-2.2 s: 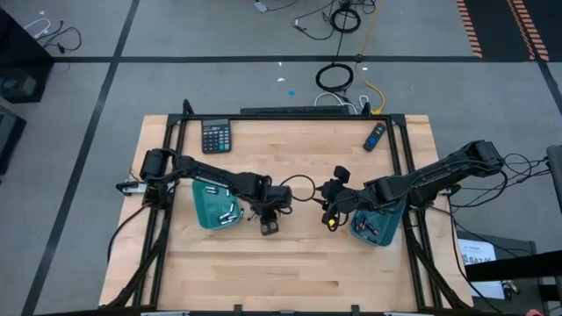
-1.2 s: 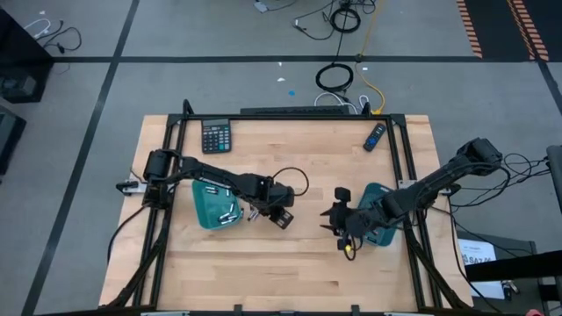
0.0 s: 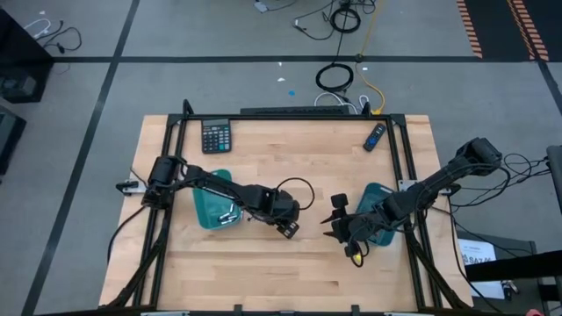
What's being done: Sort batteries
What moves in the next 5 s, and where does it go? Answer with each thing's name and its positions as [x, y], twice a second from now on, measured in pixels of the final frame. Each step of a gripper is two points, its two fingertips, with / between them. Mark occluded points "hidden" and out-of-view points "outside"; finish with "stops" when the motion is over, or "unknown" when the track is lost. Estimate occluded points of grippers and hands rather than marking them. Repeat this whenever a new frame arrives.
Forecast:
robot's left gripper: [277, 218]/[285, 225] [282, 227]/[291, 236] [282, 229]/[290, 237] [268, 231]/[276, 239] [254, 212]/[262, 220] [252, 201]/[260, 209] [248, 200]/[257, 206] [253, 203]/[253, 203] [258, 197]/[260, 199] [247, 198]/[250, 203] [240, 195]/[245, 207]

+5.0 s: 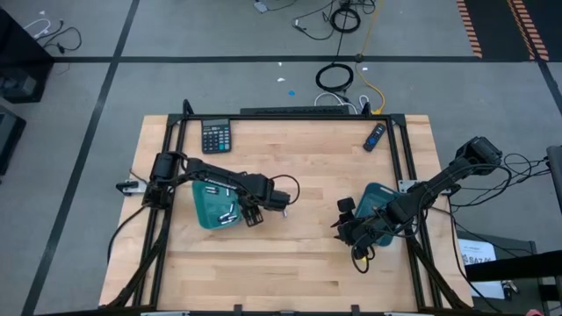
robot's left gripper: [240, 195]/[245, 207] [243, 193]/[246, 204] [242, 195]/[244, 202] [244, 192]/[245, 193] [224, 200]/[228, 207] [253, 193]/[261, 202] [284, 208]/[293, 213] [276, 206]/[285, 211] [278, 207]/[287, 212] [274, 212]/[275, 213] [244, 211]/[245, 212]

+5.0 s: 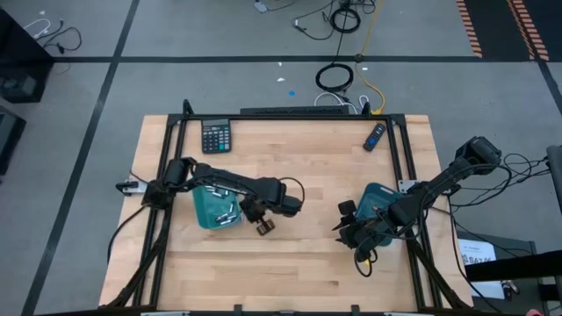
silver battery: hidden hidden [256, 214] hidden hidden hidden hidden hidden hidden hidden [222, 207]
robot's left gripper: [244, 211]/[245, 212] [234, 213]/[236, 215] [217, 206]/[222, 212] [244, 195]/[252, 202] [255, 211]/[261, 219] [256, 212]/[261, 220] [268, 223]/[269, 225] [272, 215]/[272, 216] [234, 204]/[236, 207] [245, 198]/[250, 205] [252, 209]/[257, 215]

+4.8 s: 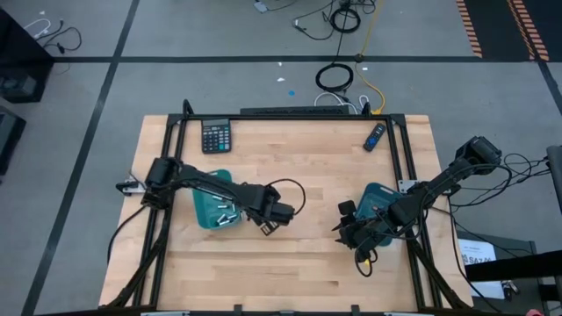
robot's left gripper: [254, 205]/[259, 212] [248, 209]/[254, 215] [249, 213]/[254, 219] [248, 207]/[249, 208] [223, 195]/[228, 200] [257, 200]/[264, 211] [245, 212]/[249, 225] [230, 222]/[234, 234] [238, 219]/[247, 229] [244, 214]/[254, 220] [239, 217]/[249, 223]

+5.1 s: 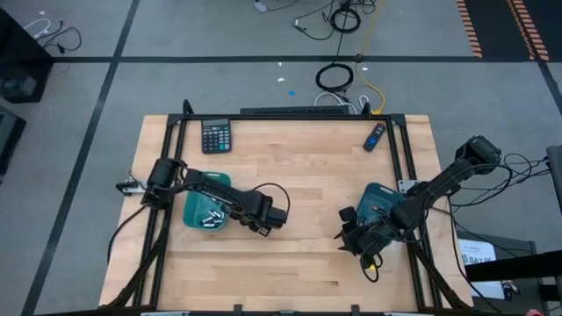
robot's left gripper: [240, 217]/[249, 222] [237, 214]/[246, 220] [234, 214]/[242, 222] [224, 211]/[227, 222] [238, 206]/[235, 217] [244, 207]/[239, 217] [242, 214]/[242, 215] [246, 208]/[246, 209] [211, 203]/[213, 206] [199, 173]/[205, 180] [217, 175]/[222, 183]
robot's right gripper: [337, 248]/[334, 239] [339, 249]/[335, 241] [338, 250]/[335, 241] [339, 249]/[335, 241] [338, 249]/[335, 241] [339, 249]/[335, 240] [339, 249]/[335, 240] [339, 249]/[335, 240] [340, 249]/[336, 240] [343, 231]/[342, 222] [353, 192]/[353, 186]

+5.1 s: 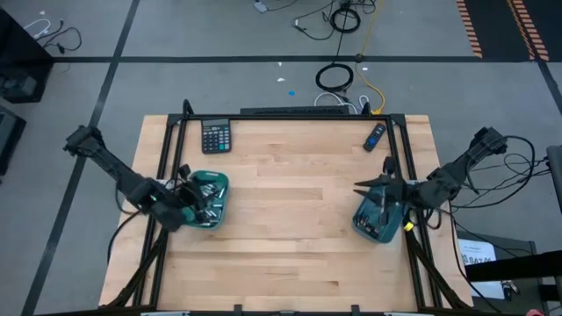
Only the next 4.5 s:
robot's left gripper: [218, 179]/[221, 188] [208, 177]/[208, 181] [206, 193]/[206, 194] [213, 202]/[213, 202] stops
robot's right gripper: [354, 189]/[355, 184] [372, 169]/[372, 168] [377, 174]/[377, 174] [374, 178]/[374, 178] [368, 183]/[368, 183] stops

